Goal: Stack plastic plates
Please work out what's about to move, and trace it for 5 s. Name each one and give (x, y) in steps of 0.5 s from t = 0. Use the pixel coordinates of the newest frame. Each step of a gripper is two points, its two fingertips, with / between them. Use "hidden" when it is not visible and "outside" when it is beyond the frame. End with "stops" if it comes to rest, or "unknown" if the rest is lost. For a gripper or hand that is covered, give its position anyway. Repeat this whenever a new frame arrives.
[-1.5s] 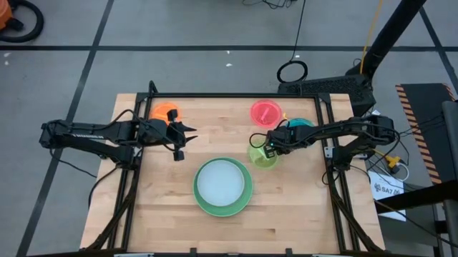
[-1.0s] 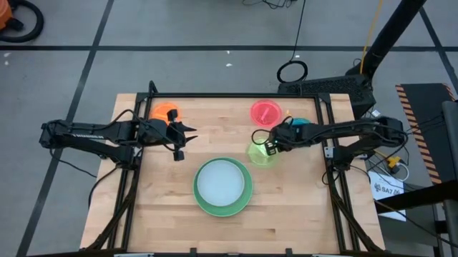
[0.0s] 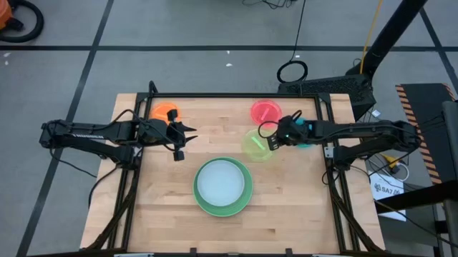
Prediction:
translucent green plate: (258, 145) (245, 153) (232, 161) (227, 165) (224, 174) (221, 179) stops
robot's right gripper: (273, 137)/(273, 137) (257, 141)/(257, 141) (244, 152)/(244, 152) (239, 152)/(239, 152) (238, 159)/(238, 159) (230, 166)/(231, 165) (231, 165)/(234, 163) (239, 149)/(242, 146) (251, 128)/(254, 125) (256, 125)/(260, 121) (254, 124)/(258, 120)

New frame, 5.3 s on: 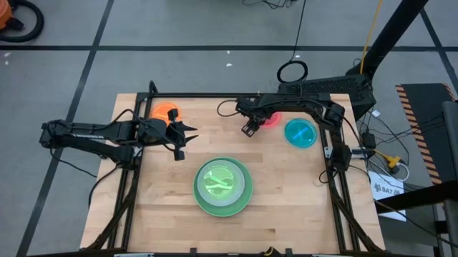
translucent pink plate: (266, 114) (266, 114) (266, 114) (268, 114) (265, 117) (258, 121) (251, 125) (231, 153) (214, 175) stops
robot's right gripper: (254, 125)/(257, 121) (255, 127)/(258, 123) (256, 126)/(257, 124) (257, 125)/(258, 125) (257, 126)/(257, 126) (253, 132)/(253, 132) (248, 138)/(248, 138) (232, 164)/(232, 164) (219, 190)/(219, 190) (219, 197)/(219, 197) (219, 198)/(219, 195)

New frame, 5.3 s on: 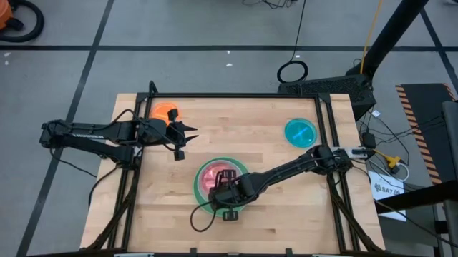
translucent blue plate: (301, 133) (301, 133) (301, 133) (301, 133) (301, 133) (301, 133) (301, 133) (301, 133) (301, 133) (288, 134) (273, 135)
robot's right gripper: (221, 199)/(221, 193) (236, 175)/(236, 168) (249, 155)/(251, 149) (283, 145)/(287, 142) (283, 139)/(288, 136) (285, 139)/(289, 137) (282, 140)/(287, 138) (283, 140)/(286, 138) (285, 139)/(285, 139) (275, 138)/(275, 138) (265, 142)/(265, 142)

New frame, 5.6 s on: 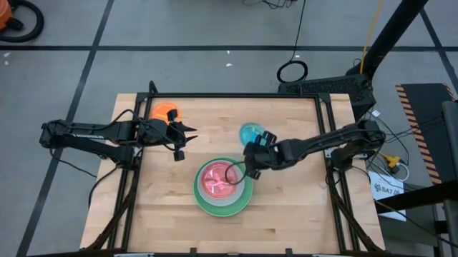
translucent blue plate: (253, 137) (234, 154) (224, 167) (221, 177) stops
robot's left gripper: (197, 130)/(198, 135) (197, 130)/(198, 135) (197, 129)/(198, 135) (197, 129)/(198, 135) (197, 129)/(198, 135) (197, 129)/(198, 135) (197, 129)/(198, 135) (197, 129)/(198, 135) (191, 122)/(194, 126) (186, 117)/(189, 120) (172, 112)/(176, 114)
robot's right gripper: (251, 152)/(251, 152) (237, 169)/(237, 169) (231, 189)/(231, 189) (228, 196)/(228, 196) (227, 193)/(227, 193) (227, 193)/(226, 193) (227, 195)/(226, 191) (238, 182)/(237, 176) (244, 159)/(244, 154) (245, 138)/(245, 133) (245, 138)/(246, 133)

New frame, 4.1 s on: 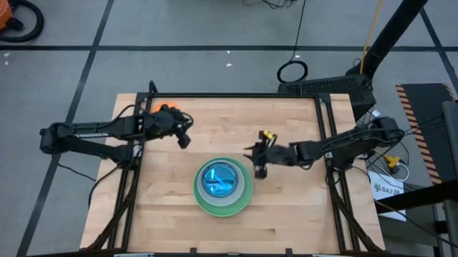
robot's left gripper: (190, 120)/(193, 124) (184, 116)/(187, 119) (172, 112)/(176, 113) (174, 118)/(177, 120) (175, 116)/(179, 118) (174, 119)/(178, 121) (174, 124)/(177, 126) stops
robot's right gripper: (243, 155)/(244, 150) (245, 137)/(245, 132) stops

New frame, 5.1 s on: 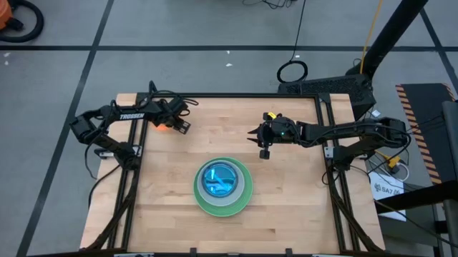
translucent orange plate: (166, 116) (164, 116) (164, 116) (165, 116) (165, 116) (167, 115) (169, 118) (182, 124) (200, 130) (209, 151) (217, 172)
robot's left gripper: (174, 121)/(179, 124) (174, 123)/(180, 126) (175, 122)/(180, 125) (177, 122)/(179, 124) (178, 123)/(180, 124) (179, 124)/(179, 124) (180, 126)/(180, 126) (185, 130)/(185, 130) (200, 141)/(200, 141) (215, 193)/(215, 193) (214, 194)/(214, 194)

